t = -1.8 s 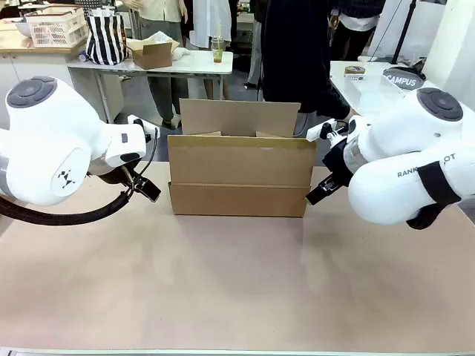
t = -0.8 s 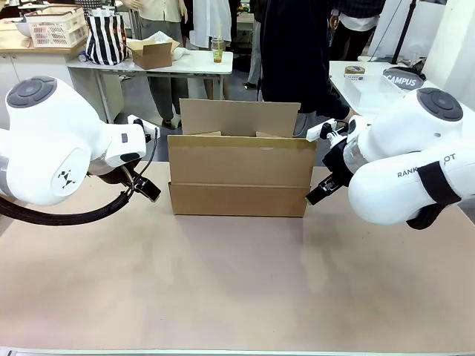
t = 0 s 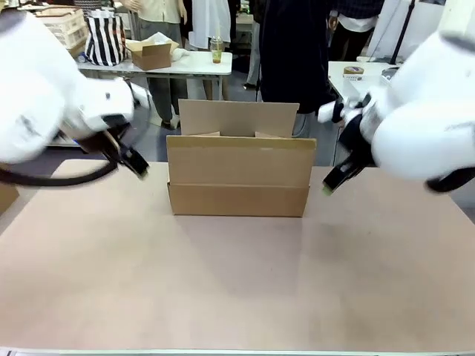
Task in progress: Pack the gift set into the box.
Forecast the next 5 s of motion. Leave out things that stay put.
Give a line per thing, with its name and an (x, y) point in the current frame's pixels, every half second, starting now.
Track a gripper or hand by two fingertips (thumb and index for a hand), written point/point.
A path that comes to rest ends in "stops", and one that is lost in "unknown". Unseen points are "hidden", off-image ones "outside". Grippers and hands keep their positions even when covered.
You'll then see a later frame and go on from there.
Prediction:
gray zippered pouch: (404, 79) (404, 79) hidden hidden (404, 79) (404, 79) (404, 79) (404, 79) (404, 79) (398, 61) (378, 61)
hand on the left: outside (362, 118)/(361, 125) (362, 116)/(361, 123) (361, 116)/(359, 123) (361, 116)/(360, 123) (362, 117)/(361, 124) (359, 117)/(357, 125) (373, 93)/(370, 102) (398, 63)/(393, 69) (390, 48)/(386, 55) (373, 46)/(369, 55)
robot's left gripper: (146, 179)/(119, 161) (112, 124)/(74, 102) (128, 140)/(96, 122) (91, 82)/(93, 105) (32, 82)/(54, 130) (26, 75)/(50, 125) (54, 79)/(61, 123) (174, 90)/(138, 104) (187, 91)/(149, 102) (201, 103)/(162, 111) (241, 128)/(206, 125)
robot's right gripper: (352, 177)/(327, 193) (396, 126)/(364, 146) (379, 150)/(350, 163) (381, 129)/(368, 98) (430, 112)/(437, 65) (430, 115)/(435, 69) stops

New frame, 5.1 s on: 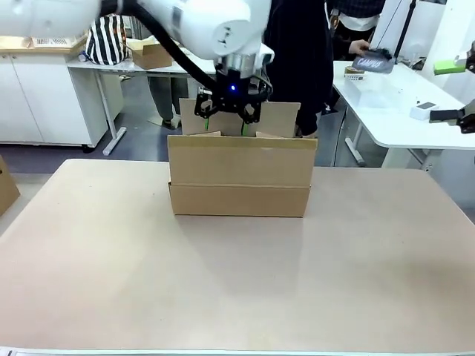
gray zippered pouch: (373, 62) (365, 78) (362, 85) hidden hidden hidden hidden hidden (361, 86) stops
small white product box: (424, 111) (424, 111) (424, 111) (424, 111) (424, 111) (424, 111) (422, 112) (413, 111) (407, 65) (380, 74) (373, 93)
hand on the left: (370, 47)/(365, 56) (366, 64)/(360, 72) (364, 72)/(358, 79) (373, 79)/(366, 86) (387, 90)/(380, 96) (402, 102)/(394, 107) (424, 112)/(434, 108) (410, 116)/(421, 110) (405, 69)/(410, 73) (384, 75)/(389, 76) (379, 90)/(384, 92)
robot's left gripper: (243, 132)/(209, 128) (236, 145)/(205, 138) (228, 159)/(199, 151) (219, 165)/(191, 155) (214, 159)/(186, 147) (210, 143)/(182, 130) (194, 130)/(164, 117) (186, 127)/(154, 118) (181, 132)/(146, 130) (165, 137)/(131, 140) (165, 140)/(134, 150)

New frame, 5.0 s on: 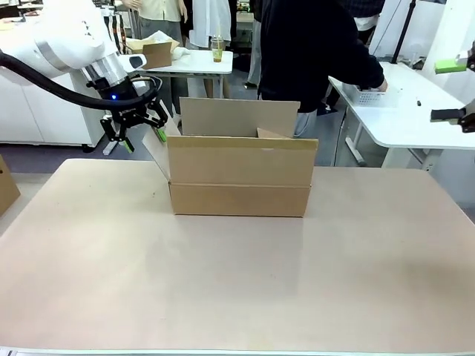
robot's left gripper: (165, 140)/(134, 150) (155, 144)/(126, 157) stops
robot's right gripper: (433, 115)/(438, 68) (433, 115)/(438, 68) (433, 115)/(438, 68) (402, 105)/(393, 65) (308, 81)/(277, 59) (308, 81)/(277, 59) (291, 83)/(257, 68) (293, 101)/(259, 88) (275, 125)/(239, 125) (268, 137)/(234, 143) (281, 148)/(248, 160)

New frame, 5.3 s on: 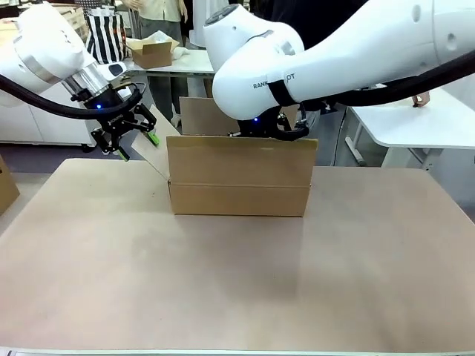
white plastic basket: hidden hidden hidden hidden (373, 93) (373, 93) (373, 93) (373, 93) (373, 93) (361, 89) (342, 89)
small white product box: hidden hidden hidden hidden (373, 96) (373, 96) (373, 96) hidden hidden hidden (348, 91)
hand on the left: (415, 105)/(421, 105) outside outside outside outside outside outside outside outside (356, 89)/(358, 95) (341, 88)/(335, 94)
hand on the right: outside outside outside outside outside outside outside outside outside (347, 71)/(352, 72) (331, 72)/(336, 74)
robot's right gripper: (282, 152)/(250, 164) (285, 155)/(254, 166) (291, 161)/(261, 172) (303, 153)/(272, 164) (326, 140)/(293, 152) (337, 139)/(303, 149) (337, 141)/(303, 152) (359, 135)/(325, 142) (358, 153)/(326, 153) (356, 165)/(327, 158) (358, 164)/(328, 158)

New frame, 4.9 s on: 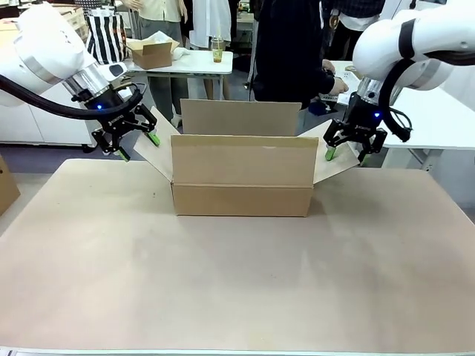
gray zippered pouch: hidden (318, 85) (300, 84) (276, 83) (264, 75) (254, 64) (250, 92) (247, 127) hidden hidden hidden
white plastic basket: (346, 88) (329, 93) (303, 93) (276, 91) (258, 85) (243, 79) (239, 105) (240, 139) hidden hidden hidden
small white product box: (351, 90) (336, 92) (313, 93) (290, 93) (277, 89) (267, 84) hidden hidden hidden hidden hidden
white marker with dark cap: hidden hidden hidden (232, 90) (220, 90) (204, 89) hidden hidden hidden hidden hidden
hand on the left: (347, 88)/(342, 93) (315, 90)/(309, 97) (276, 86)/(271, 93) (236, 81)/(232, 88) (210, 70)/(204, 77) (188, 58)/(179, 63) (185, 85)/(175, 90) (188, 122)/(180, 128) (191, 136)/(182, 142) (192, 144)/(184, 151) (184, 102)/(185, 111)
hand on the right: (330, 71)/(335, 73) (335, 76)/(340, 77) (323, 77)/(329, 79) (307, 76)/(313, 81) (303, 68)/(309, 74) (302, 58)/(309, 66) (298, 87)/(305, 93) (291, 126)/(301, 130) (289, 139)/(298, 145) (287, 147)/(296, 153) (298, 128)/(305, 134)

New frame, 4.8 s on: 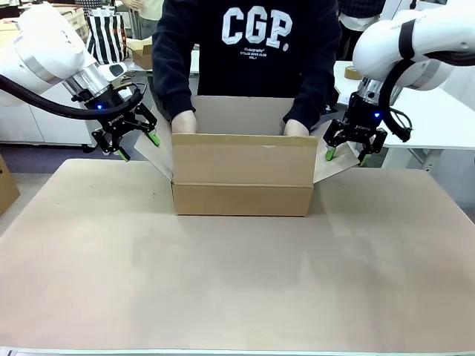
hand on the left: (192, 146)/(184, 153) (176, 57)/(186, 68) outside outside outside outside outside outside (246, 99)/(253, 109) (255, 87)/(254, 108) (246, 148)/(244, 163)
hand on the right: (286, 150)/(295, 156) (309, 106)/(315, 112) outside outside outside outside outside outside (315, 95)/(321, 125) (275, 112)/(296, 113) (275, 111)/(301, 121)
robot's left gripper: (157, 144)/(129, 159) (157, 144)/(129, 159) (157, 144)/(129, 159) (157, 144)/(129, 159) (157, 144)/(129, 159) (157, 139)/(129, 154) (113, 40)/(98, 78) (48, 48)/(60, 98) stops
robot's right gripper: (358, 164)/(328, 158) (358, 164)/(328, 158) (358, 164)/(328, 158) (358, 164)/(328, 158) (358, 164)/(328, 158) (358, 162)/(329, 156) (391, 112)/(366, 88) (449, 107)/(457, 55) (443, 105)/(451, 53) stops

